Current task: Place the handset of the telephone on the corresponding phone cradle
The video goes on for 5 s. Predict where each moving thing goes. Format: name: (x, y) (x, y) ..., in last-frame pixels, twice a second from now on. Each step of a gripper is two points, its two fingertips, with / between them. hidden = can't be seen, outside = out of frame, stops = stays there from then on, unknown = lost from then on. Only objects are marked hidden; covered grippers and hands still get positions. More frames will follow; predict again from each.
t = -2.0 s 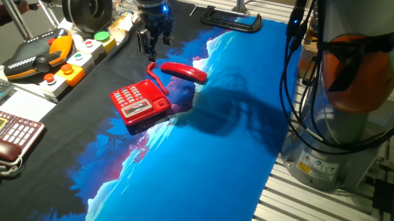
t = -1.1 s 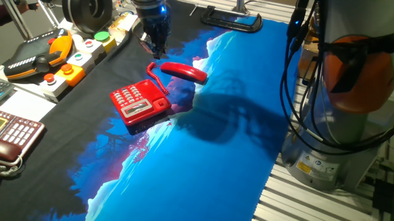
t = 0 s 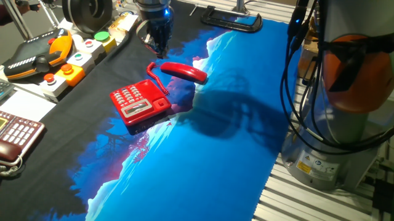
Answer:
gripper: (162, 55)/(162, 55) (159, 55)/(159, 55) (163, 54)/(163, 54) (173, 50)/(173, 50) (180, 50)/(180, 50) (183, 52)/(183, 52) (184, 52)/(184, 52) (183, 52)/(183, 52) (183, 52)/(183, 52) (184, 53)/(185, 52) (182, 57)/(188, 50)

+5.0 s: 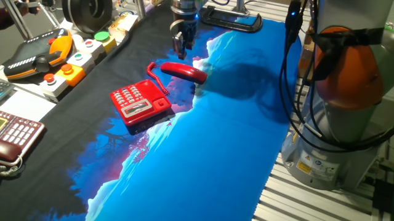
gripper: (182, 58)/(188, 50) (180, 62)/(191, 48) (182, 66)/(192, 52) (182, 69)/(192, 55) (181, 69)/(191, 56) (180, 72)/(190, 59) stops

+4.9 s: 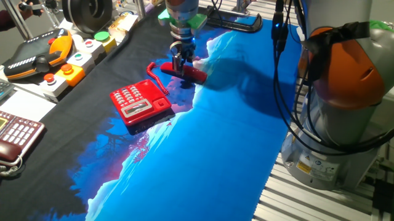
red telephone handset: (184, 72) (184, 72) (184, 72) (184, 72) (184, 72) (184, 71) (184, 68) (182, 65) (179, 63) (177, 62) (174, 62)
gripper: (179, 74)/(190, 62) (180, 75)/(189, 62) (179, 76)/(189, 63) (179, 76)/(189, 64) (181, 75)/(188, 66) (181, 75)/(187, 67) (181, 72)/(187, 65) (179, 68)/(185, 60) (176, 66)/(183, 58) (171, 64)/(179, 56) (167, 64)/(178, 58)

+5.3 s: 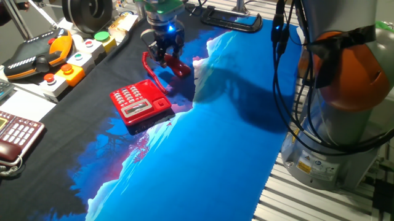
red telephone handset: (172, 63) (168, 65) (167, 66) (167, 67) (167, 67) (167, 67) (166, 67) (165, 68) (163, 68) (160, 71) (156, 77)
gripper: (165, 65)/(175, 59) (161, 67)/(172, 61) (160, 68)/(171, 62) (160, 69)/(171, 62) (160, 69)/(170, 62) (159, 71)/(169, 64) (159, 70)/(169, 63) (158, 69)/(169, 63) (158, 69)/(170, 64) (154, 71)/(166, 65) (150, 78)/(163, 73)

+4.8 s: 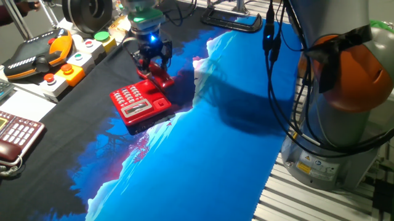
red telephone handset: (157, 76) (155, 80) (152, 83) (151, 86) (153, 89) stops
gripper: (151, 75)/(163, 70) (149, 81)/(161, 77) (145, 84)/(158, 79) (143, 87)/(156, 81) (146, 89)/(158, 83) stops

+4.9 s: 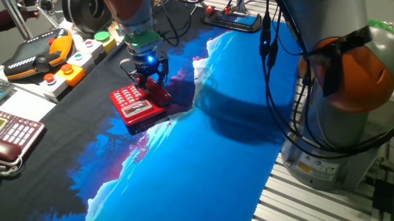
gripper: (147, 92)/(160, 86) (145, 91)/(162, 83) (145, 91)/(162, 83) (147, 90)/(161, 84) (146, 91)/(160, 85) (146, 91)/(158, 86) (146, 91)/(157, 86) (144, 92)/(160, 85) (144, 89)/(162, 81) (149, 86)/(164, 79) (155, 83)/(162, 79)

